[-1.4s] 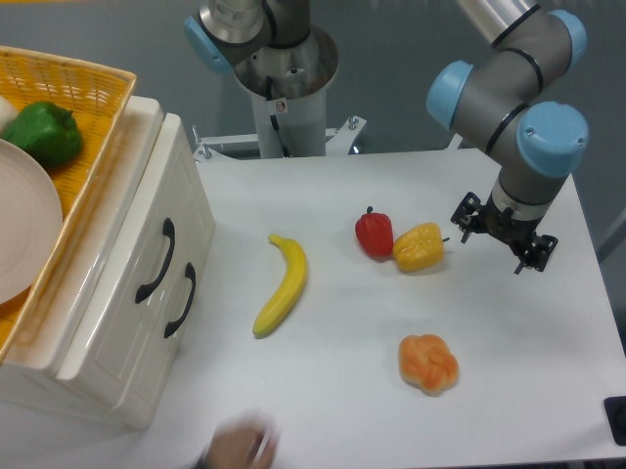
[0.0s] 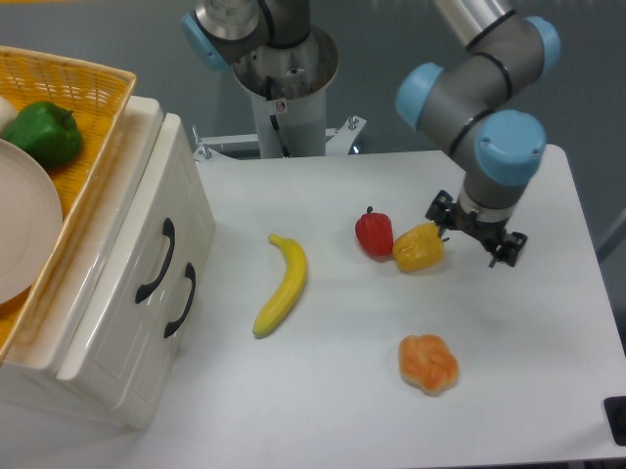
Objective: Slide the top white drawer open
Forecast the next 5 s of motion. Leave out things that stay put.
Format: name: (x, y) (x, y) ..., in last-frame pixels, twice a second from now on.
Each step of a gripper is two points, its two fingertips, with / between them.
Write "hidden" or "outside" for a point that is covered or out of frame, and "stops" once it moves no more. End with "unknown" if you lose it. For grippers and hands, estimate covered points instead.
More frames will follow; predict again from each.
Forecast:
top white drawer: (61, 248) (61, 248) (61, 248) (61, 248) (61, 248) (61, 248) (61, 248) (62, 248) (65, 249) (74, 250) (103, 256)
gripper: (490, 263)/(442, 235) (433, 269)/(384, 241) (345, 265)/(287, 249) (270, 263)/(209, 247) (238, 276)/(178, 258) (216, 279)/(157, 258) (217, 284)/(159, 264) (212, 282)/(154, 262) (211, 283)/(153, 263) (226, 285)/(168, 267) (253, 288)/(194, 272)

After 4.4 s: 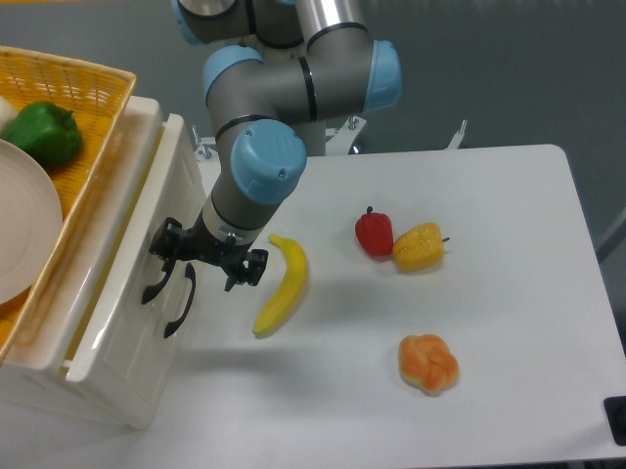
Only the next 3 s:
top white drawer: (67, 249) (97, 255) (126, 260) (155, 266) (182, 270) stops
gripper: (220, 285)/(162, 266) (247, 287)/(188, 270) (280, 296)/(222, 281) (310, 297)/(251, 285) (342, 296)/(285, 287) (334, 300)/(278, 289) (346, 298)/(291, 288)

